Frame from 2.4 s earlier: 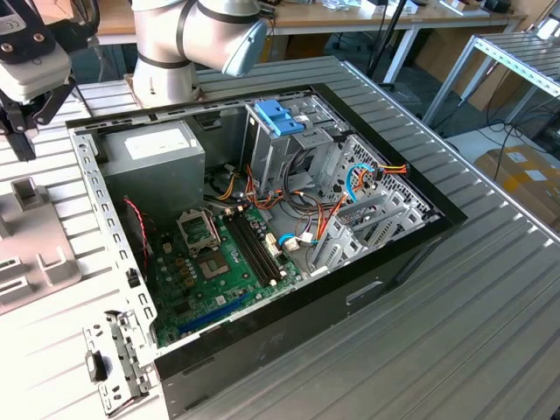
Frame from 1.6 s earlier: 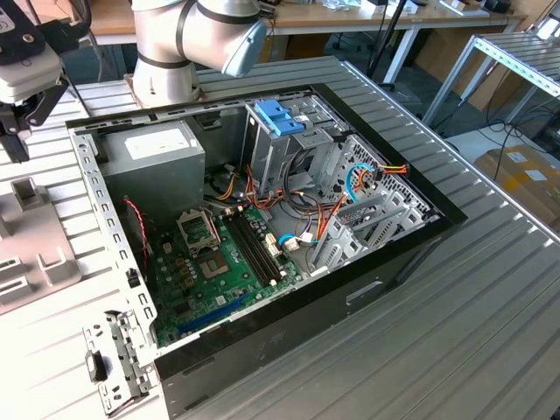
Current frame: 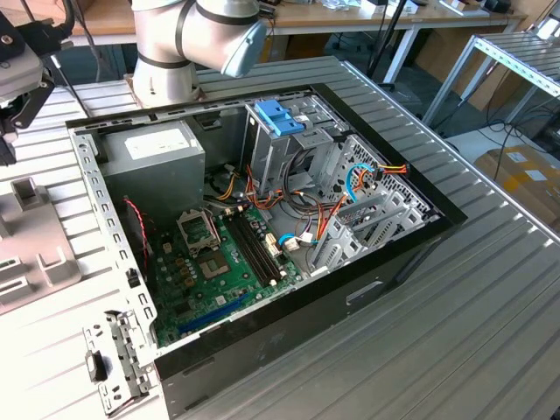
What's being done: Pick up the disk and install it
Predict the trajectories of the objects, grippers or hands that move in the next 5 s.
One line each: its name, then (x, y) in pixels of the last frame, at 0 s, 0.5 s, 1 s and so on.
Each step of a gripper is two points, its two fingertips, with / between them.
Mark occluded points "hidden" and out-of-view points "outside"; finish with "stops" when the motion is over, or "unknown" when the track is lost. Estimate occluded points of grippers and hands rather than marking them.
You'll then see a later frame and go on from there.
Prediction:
gripper: (14, 163)/(14, 163) (10, 164)/(9, 164) outside outside outside outside outside outside outside outside outside

